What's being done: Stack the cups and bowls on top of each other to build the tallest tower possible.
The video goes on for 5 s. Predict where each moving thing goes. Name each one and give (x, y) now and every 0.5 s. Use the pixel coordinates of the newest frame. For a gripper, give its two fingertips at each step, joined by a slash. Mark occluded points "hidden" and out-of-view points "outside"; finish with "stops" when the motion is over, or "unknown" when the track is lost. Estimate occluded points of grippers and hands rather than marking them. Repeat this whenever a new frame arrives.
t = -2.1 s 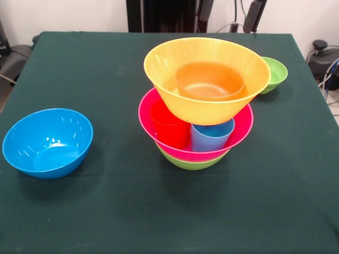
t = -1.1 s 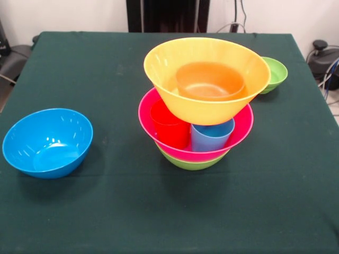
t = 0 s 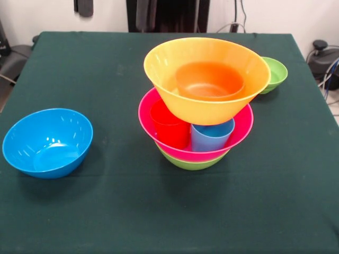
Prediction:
gripper: (135, 49)/(93, 42) (131, 108)/(95, 101) (124, 131)/(91, 125) (99, 145)/(66, 140) (93, 162)/(62, 157) (102, 169)/(74, 164) (81, 163)/(55, 157) (73, 177)/(47, 171) (84, 187)/(60, 181) (83, 184)/(60, 178) (74, 181)/(50, 174)

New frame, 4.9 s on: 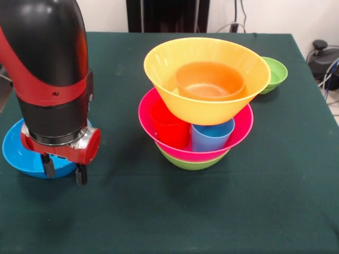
gripper: (80, 183)/(56, 177) (69, 172)/(45, 165) (64, 149)/(41, 142) (63, 145)/(41, 138) (64, 141)/(43, 134) (76, 143)/(55, 137) (94, 151)/(72, 145) (91, 163)/(69, 157) (97, 167)/(76, 161) (96, 174)/(76, 168) (91, 180)/(70, 174)

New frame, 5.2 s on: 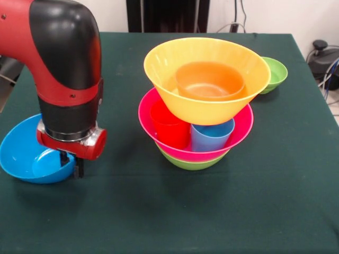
blue plastic bowl: (40, 148) (30, 151) (29, 141) (29, 121) (25, 94) (13, 64) (17, 30) (44, 9) (80, 5) (118, 4) (137, 3)
gripper: (84, 178)/(73, 175) (68, 174)/(66, 173) (68, 170)/(67, 170) (69, 146)/(69, 146) (71, 117)/(71, 117) (52, 88)/(52, 88) (49, 49)/(49, 49) (90, 17)/(90, 17) (135, 7)/(135, 7) (177, 6)/(177, 6) (194, 8)/(194, 8)

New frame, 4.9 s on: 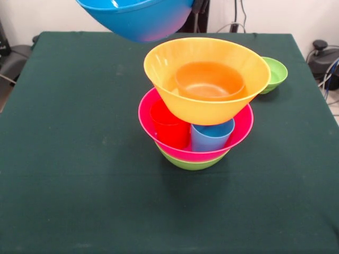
blue plastic bowl: (136, 3) (137, 6) (146, 11) (175, 19) (203, 29) (215, 34) (213, 34) (210, 32) (208, 35) (205, 36) (203, 35)
gripper: (193, 8)/(193, 8) (193, 13)/(193, 13) (197, 18)/(197, 18) (228, 30)/(228, 30) (258, 41)/(258, 41) (268, 47)/(268, 47) (259, 48)/(259, 48) (254, 50)/(254, 50) (249, 57)/(249, 57) (245, 59)/(245, 59) (242, 57)/(242, 57)

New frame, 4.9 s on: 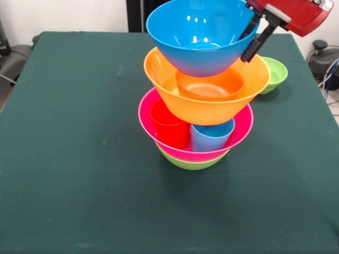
blue plastic bowl: (203, 35) (203, 35) (202, 36) (205, 39) (208, 41) (209, 44) (203, 50) (202, 51) (210, 51) (215, 51) (211, 49)
gripper: (242, 57)/(242, 57) (242, 58)/(242, 58) (242, 59)/(242, 59) (247, 62)/(247, 62) (250, 63)/(250, 63) (250, 67)/(250, 67) (242, 71)/(242, 71) (240, 73)/(240, 73) (249, 73)/(249, 73) (254, 72)/(254, 72) (249, 70)/(249, 70)

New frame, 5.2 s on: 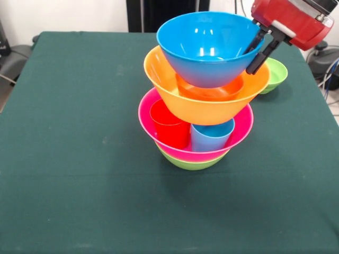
blue plastic bowl: (210, 48) (205, 50) (206, 52) (208, 56) (214, 64) stops
gripper: (247, 70)/(247, 70) (241, 72)/(241, 72) (240, 74)/(240, 74) (244, 75)/(244, 75) (257, 79)/(241, 69) (255, 77)/(233, 63) (256, 73)/(234, 58) (268, 55)/(243, 40) (281, 38)/(254, 22) (288, 39)/(261, 25) (297, 40)/(269, 26)

